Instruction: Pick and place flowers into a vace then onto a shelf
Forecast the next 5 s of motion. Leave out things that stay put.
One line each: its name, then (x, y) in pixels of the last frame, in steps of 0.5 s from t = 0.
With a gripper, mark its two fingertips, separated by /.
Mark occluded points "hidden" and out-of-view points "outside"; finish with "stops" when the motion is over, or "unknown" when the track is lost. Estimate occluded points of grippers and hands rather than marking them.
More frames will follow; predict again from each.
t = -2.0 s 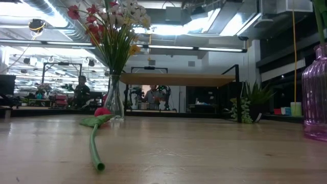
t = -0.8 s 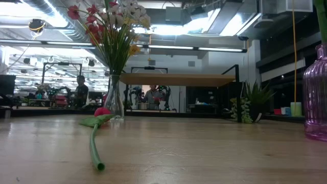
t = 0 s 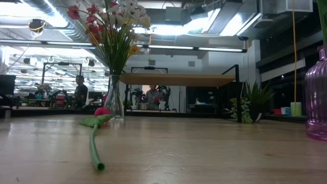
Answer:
robot's left gripper: outside outside outside outside outside outside outside outside (114, 35)/(114, 35) (82, 57)/(83, 56) (82, 74)/(94, 70)
robot's right gripper: outside outside outside outside/(326, 22) outside/(321, 30) outside outside outside outside outside outside

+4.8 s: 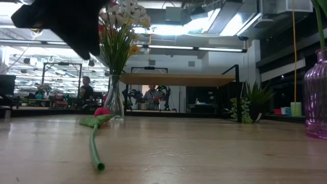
red tulip with green stem: (96, 132) (96, 132) (96, 132) (96, 132) (96, 130) (95, 126) (104, 106) (113, 58) (87, 34) (107, 33) (170, 33)
robot's left gripper: (89, 58)/(95, 55) (73, 96)/(93, 93) (85, 113)/(105, 112) (86, 116)/(104, 116) (83, 128)/(102, 130) (96, 130)/(98, 131) (101, 122)/(102, 122) (108, 63)/(108, 63) (139, 13)/(139, 13) outside outside

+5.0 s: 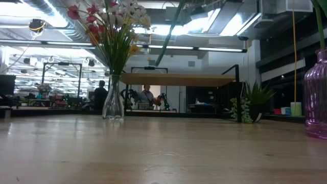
red tulip with green stem: (170, 33) (191, 37) (232, 30) (245, 19) (250, 18) (261, 18) (282, 17) (288, 13) hidden hidden hidden

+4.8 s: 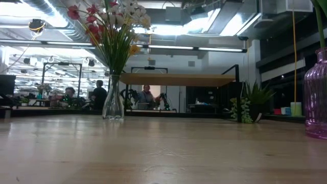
red tulip with green stem: hidden hidden hidden hidden hidden hidden (317, 24) (311, 25) stops
robot's right gripper: outside outside outside outside outside outside outside (321, 26)/(321, 26) (323, 37)/(321, 38) outside/(321, 42) outside

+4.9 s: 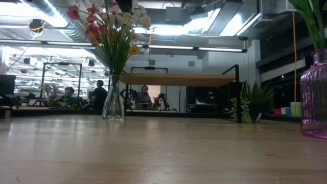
red tulip with green stem: (312, 28) (312, 28) (312, 28) (312, 28) (312, 28) (312, 28) (311, 28) (309, 26) (304, 20) (302, 15) hidden
purple ribbed glass vase: (314, 98) (314, 98) (314, 98) (314, 98) (314, 98) (314, 98) (314, 97) (313, 91) (310, 77) (308, 52) (294, 28)
green leafy flower stem: (320, 27) (320, 27) (320, 27) (320, 27) (320, 27) (320, 27) (320, 27) (318, 24) (314, 19) (312, 14) hidden
robot's right gripper: outside outside outside outside outside/(323, 62) (323, 58)/(311, 65) (310, 63)/(303, 67) (308, 63)/(304, 65) (303, 54)/(300, 56) (302, 27)/(298, 32) outside

